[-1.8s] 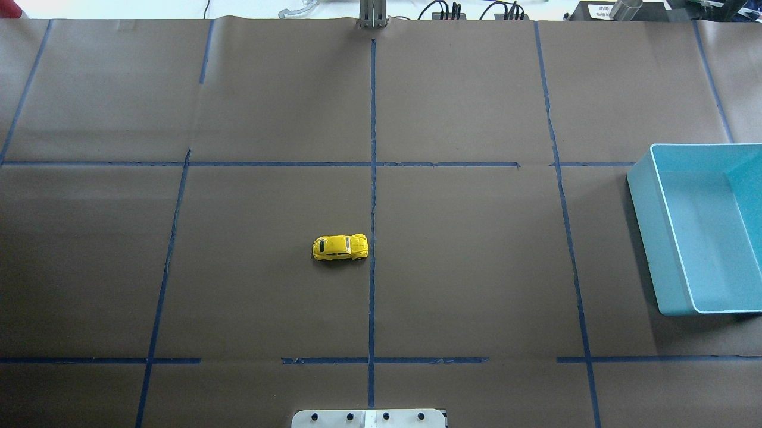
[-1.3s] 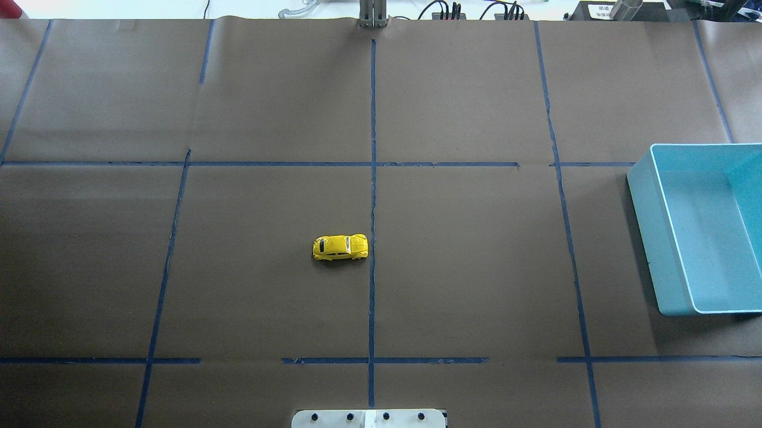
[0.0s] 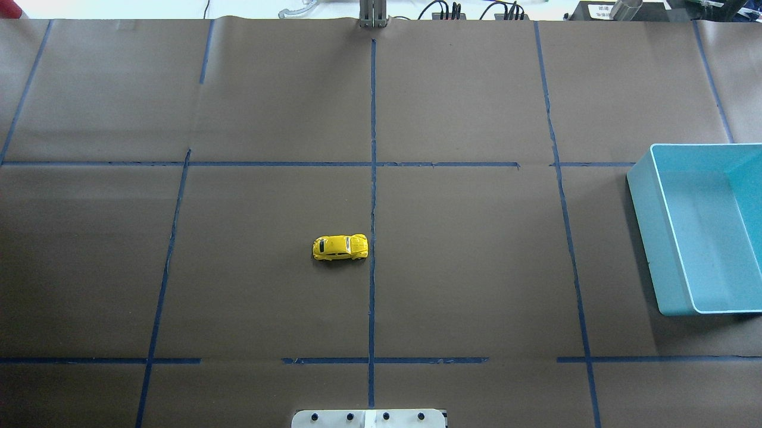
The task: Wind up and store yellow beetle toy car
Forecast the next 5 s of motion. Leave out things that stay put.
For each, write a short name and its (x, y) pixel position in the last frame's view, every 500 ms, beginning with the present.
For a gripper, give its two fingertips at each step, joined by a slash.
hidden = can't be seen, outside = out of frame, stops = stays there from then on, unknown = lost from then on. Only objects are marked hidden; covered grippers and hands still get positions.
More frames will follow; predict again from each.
robot's left gripper: outside outside outside/(26, 179) (116, 150)/(140, 198) (221, 208)/(224, 261) (275, 206)/(270, 256) (307, 202)/(302, 249) (325, 212)/(321, 257) (333, 211)/(330, 254) (341, 212)/(339, 254) (346, 222)/(344, 264)

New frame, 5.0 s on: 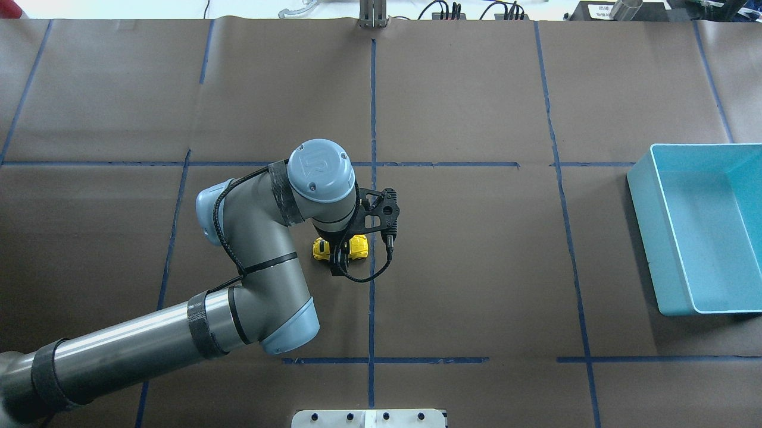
yellow beetle toy car: (341, 247) (341, 247) (341, 247) (341, 247) (342, 247) (349, 244) (355, 242) (342, 241) (321, 240) (299, 239) (417, 233)
robot's left gripper: (346, 222)/(344, 264) (347, 223)/(346, 265) (353, 223)/(351, 265) (354, 227)/(353, 264) (353, 236)/(352, 258) (361, 232)/(359, 254) (370, 229)/(368, 251) (364, 227)/(362, 250) (340, 229)/(336, 251) (308, 224)/(304, 252) (288, 215)/(281, 257)

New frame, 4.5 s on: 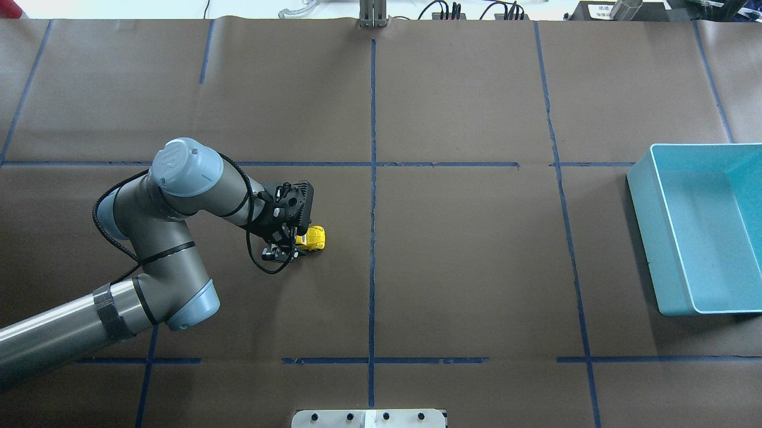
yellow beetle toy car: (298, 239) (424, 232) (550, 226) (586, 223) (610, 221) stops
robot's left gripper: (307, 223)/(302, 252) (287, 215)/(281, 256) (257, 196)/(254, 237) (190, 180)/(194, 218) (110, 163)/(128, 196) (17, 144)/(55, 163) outside outside outside outside outside
robot's right gripper: outside outside outside outside outside outside (760, 172)/outside (674, 188)/(690, 148) (636, 206)/(635, 161) (618, 219)/(608, 178) (612, 229)/(600, 189)

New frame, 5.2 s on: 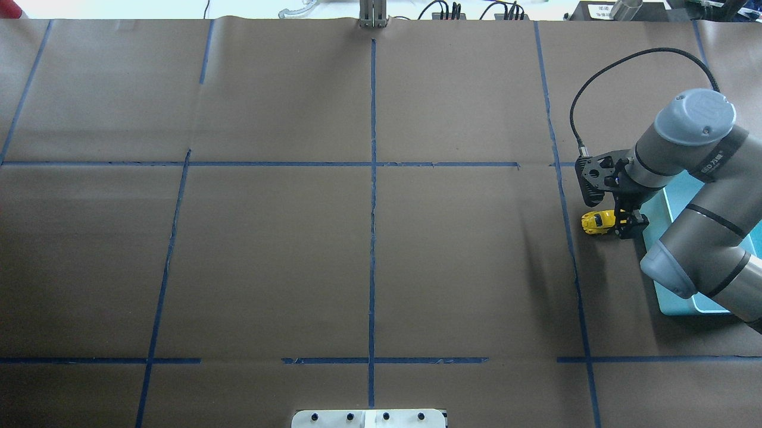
yellow beetle toy car: (610, 221) (610, 221) (607, 216) (638, 215) (688, 217) (722, 221) (720, 227) (719, 233) (716, 236) stops
robot's right gripper: (613, 232)/(601, 192) (613, 234)/(601, 195) (609, 229)/(601, 203) (608, 217)/(602, 198) (666, 207)/(660, 185) (731, 234)/(722, 212) (730, 238)/(722, 217) (723, 244)/(715, 224) (719, 246)/(711, 226) (716, 246)/(709, 227) (717, 252)/(705, 221)

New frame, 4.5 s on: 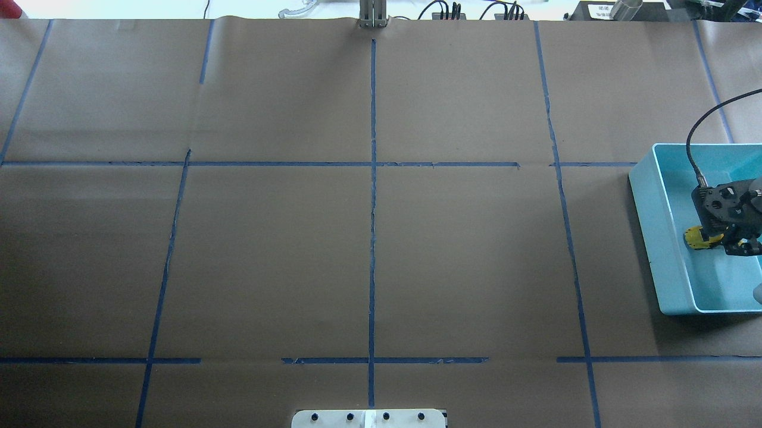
robot's right gripper: (716, 246)/(709, 227) (717, 252)/(705, 220) (725, 253)/(709, 210) outside/(761, 207) outside outside outside outside outside outside outside

